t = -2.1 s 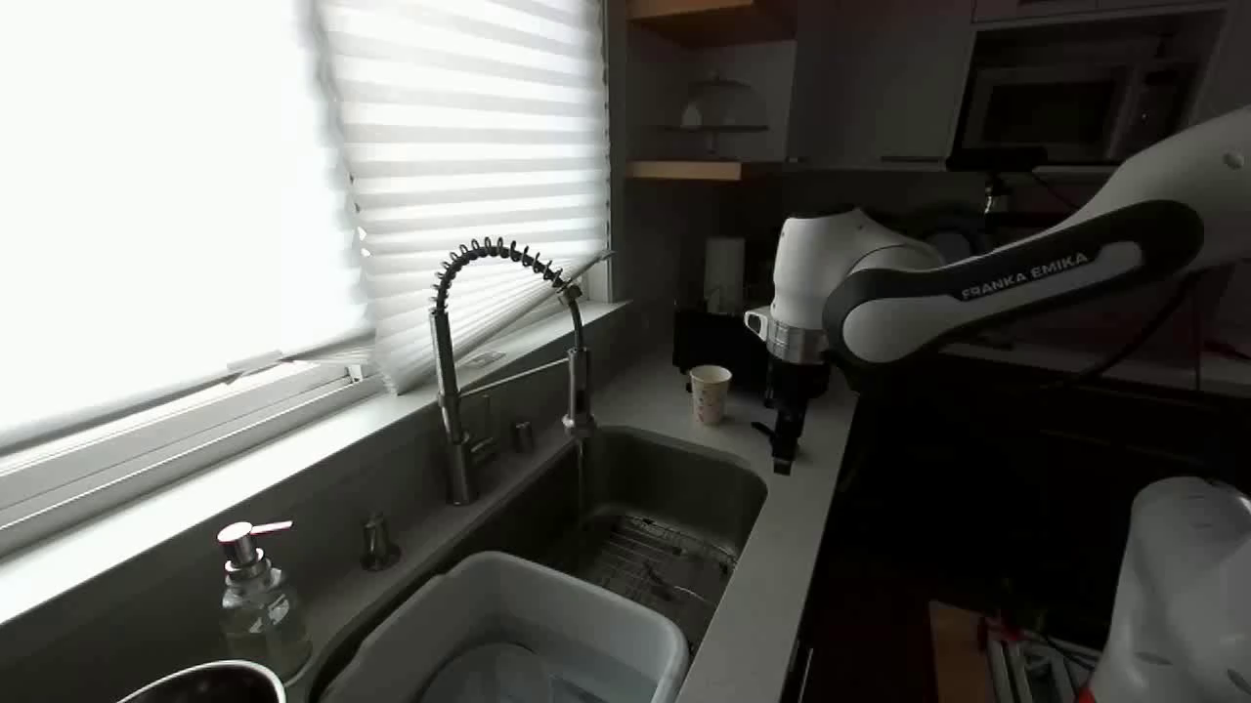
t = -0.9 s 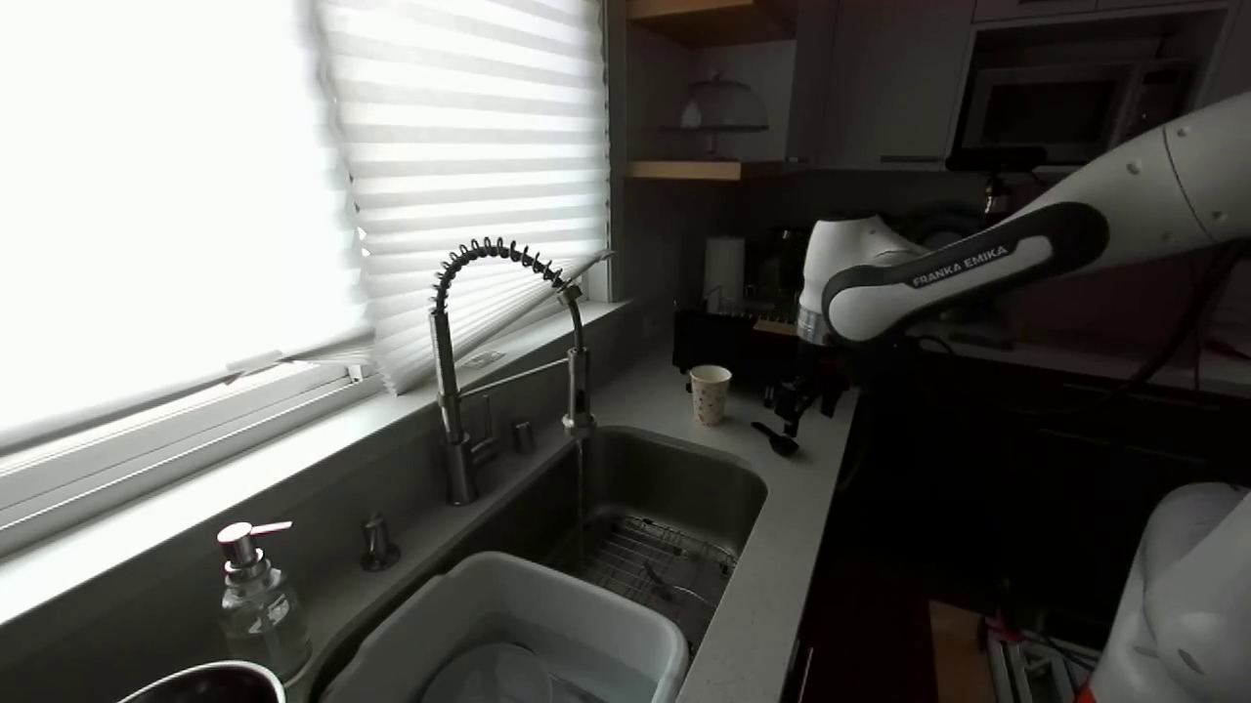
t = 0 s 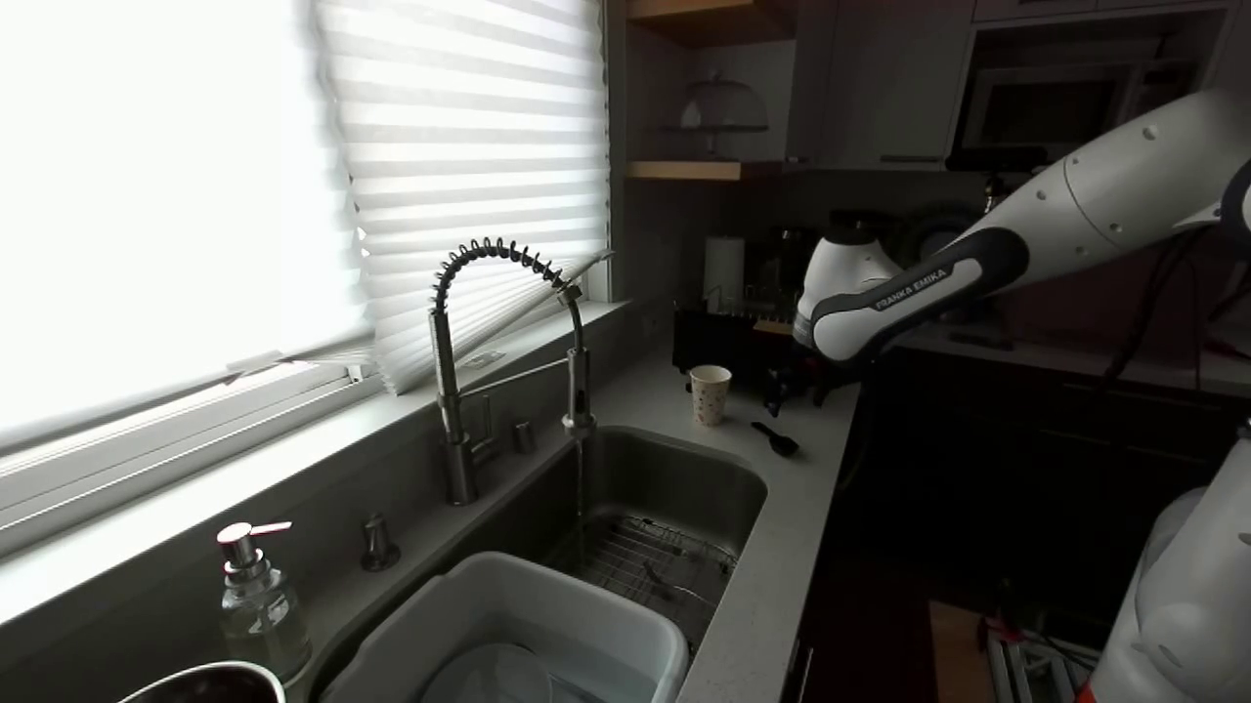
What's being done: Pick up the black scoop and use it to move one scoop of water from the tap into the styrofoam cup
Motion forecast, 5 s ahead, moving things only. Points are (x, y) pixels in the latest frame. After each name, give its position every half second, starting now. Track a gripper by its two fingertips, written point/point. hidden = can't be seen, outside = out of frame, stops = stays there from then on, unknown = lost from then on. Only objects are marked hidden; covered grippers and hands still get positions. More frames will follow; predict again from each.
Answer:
black scoop: (778, 439) (778, 439) (778, 439) (778, 439) (778, 439) (778, 439) (777, 439) (773, 436) (755, 423) (718, 418) (704, 422)
gripper: (815, 405)/(775, 414) (813, 409)/(775, 416) (807, 410)/(770, 417) (800, 418)/(764, 426) (795, 419)/(759, 428) (788, 425)/(752, 432) (778, 434)/(758, 437) (772, 434)/(762, 435) (754, 417)/(743, 418) (717, 414)/(705, 414) (706, 417)/(694, 417)

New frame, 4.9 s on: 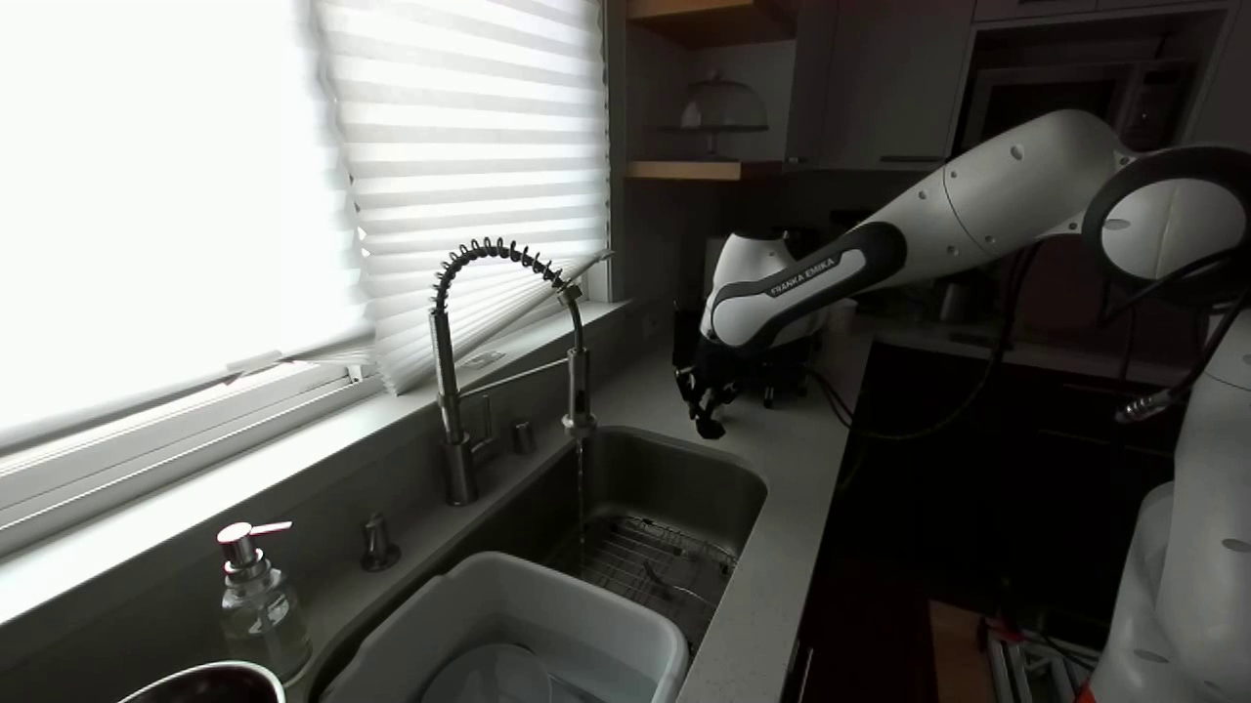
black scoop: (706, 422) (695, 420) (661, 428) (639, 436) (622, 448) (610, 456) (603, 460) (597, 463) (590, 466) stops
gripper: (706, 417)/(694, 417) (695, 415)/(683, 414) (655, 424)/(643, 421) (635, 433)/(624, 429) (617, 446)/(606, 443) (602, 452)/(591, 449) (596, 455)/(584, 452) (586, 456)/(575, 452) stops

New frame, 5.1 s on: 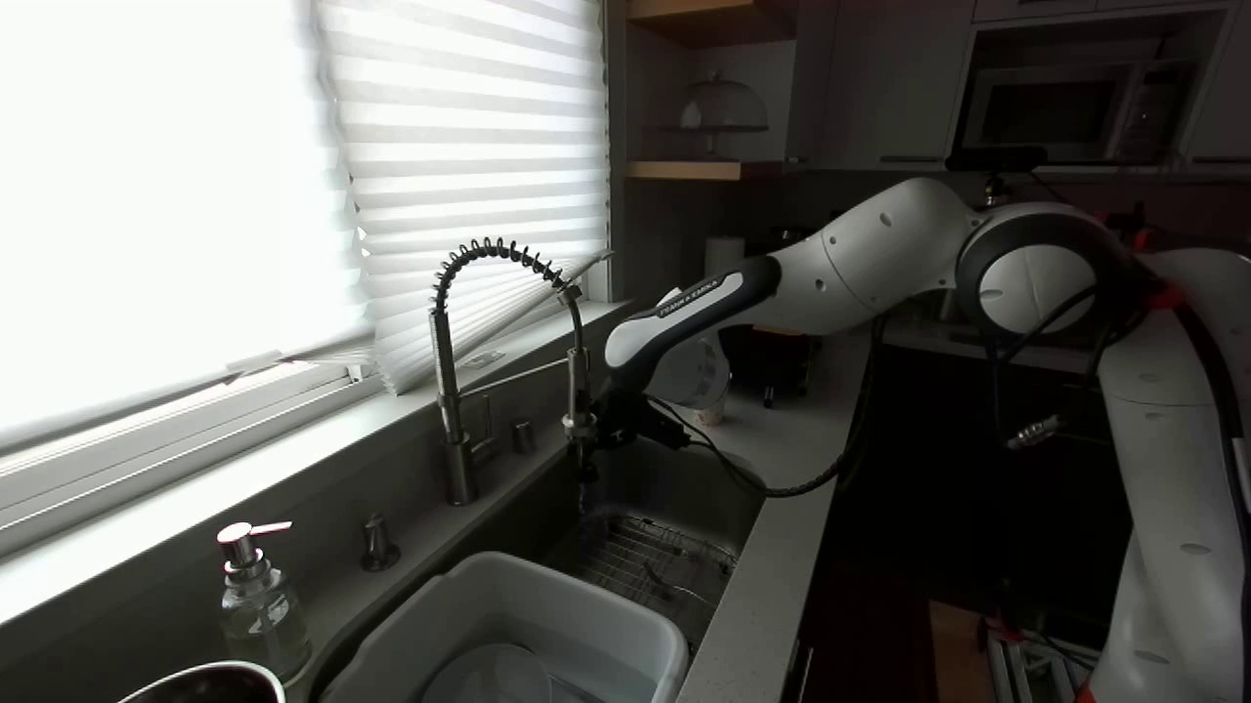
black scoop: (586, 469) (585, 469) (590, 467) (610, 460) (640, 434) (672, 399) (685, 383) (696, 367) (703, 354) (704, 345) (699, 343)
gripper: (581, 458)/(570, 453) (581, 458)/(569, 454) (583, 456)/(571, 452) (606, 447)/(594, 445) (635, 431)/(623, 430) (668, 390)/(657, 390) (685, 373)/(674, 373) (690, 363)/(679, 362) (706, 336)/(695, 336) (704, 323)/(694, 323) (697, 318)/(687, 318)

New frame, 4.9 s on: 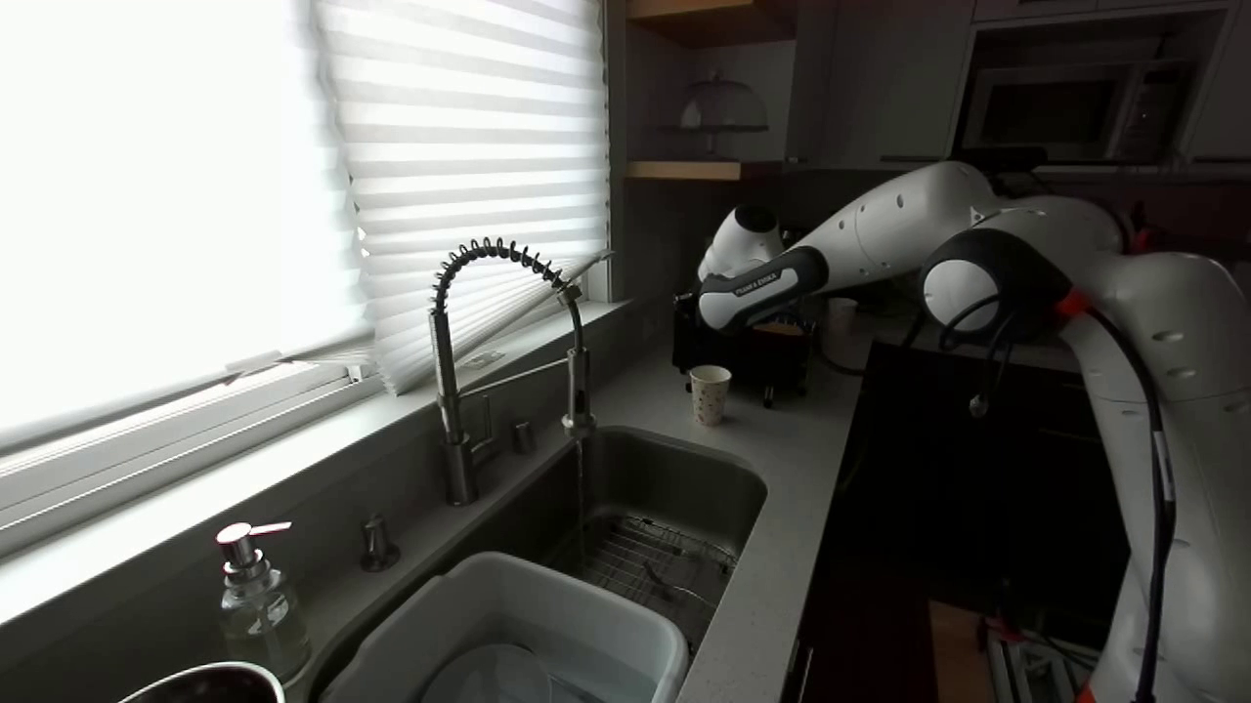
gripper: (698, 319)/(688, 320) (697, 312)/(687, 313) (701, 309)/(691, 310) (703, 307)/(693, 309) (707, 311)/(697, 312) (710, 311)/(700, 313) (711, 308)/(700, 310) (711, 307)/(700, 309) (711, 303)/(701, 305) stops

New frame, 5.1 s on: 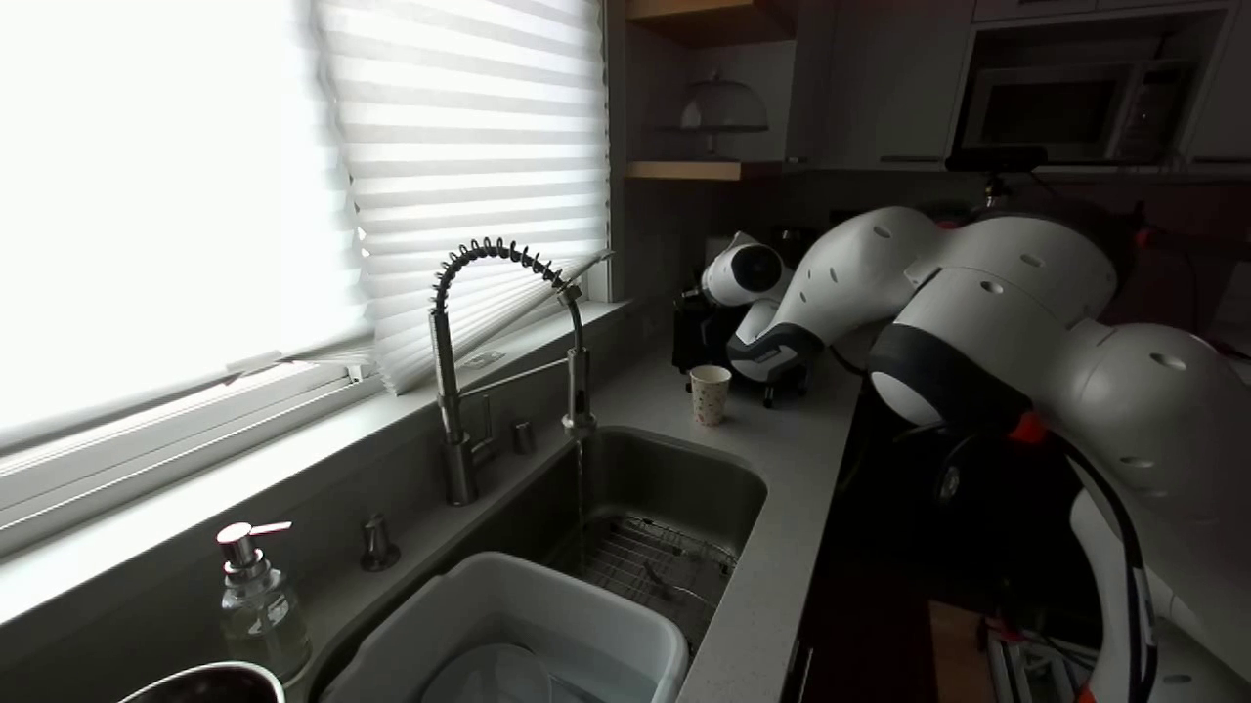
black scoop: (698, 346) (696, 346) (692, 348) (690, 351) (692, 354) (700, 358) (713, 362) (726, 367) (754, 398) (766, 417) (764, 426)
gripper: (709, 293)/(698, 295) (707, 290)/(696, 292) (711, 286)/(700, 288) (711, 292)/(700, 293) (722, 309)/(711, 311) (736, 324)/(725, 325) (743, 334)/(732, 335) (748, 355)/(736, 356) (761, 390)/(749, 392) (771, 411)/(760, 412) (771, 421)/(760, 421)

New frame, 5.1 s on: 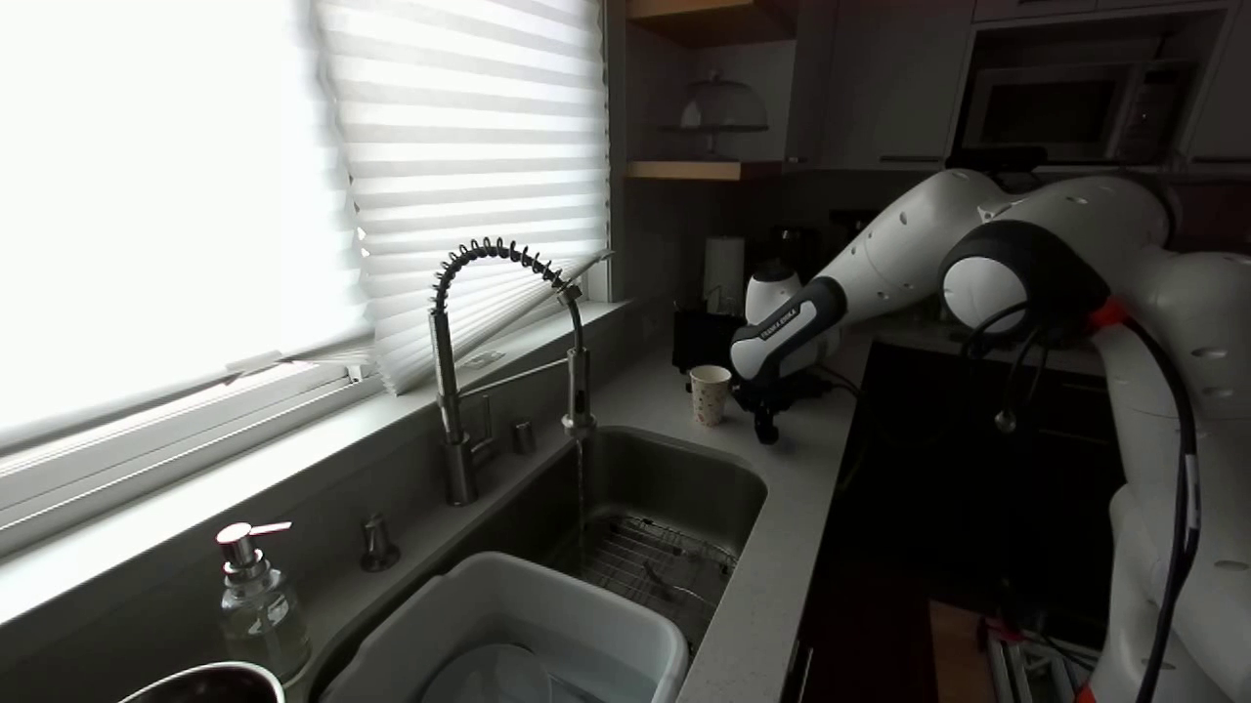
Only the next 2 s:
gripper: (770, 422)/(758, 422) (766, 431)/(755, 431) (776, 415)/(743, 415) (792, 388)/(749, 391) (807, 348)/(763, 352)

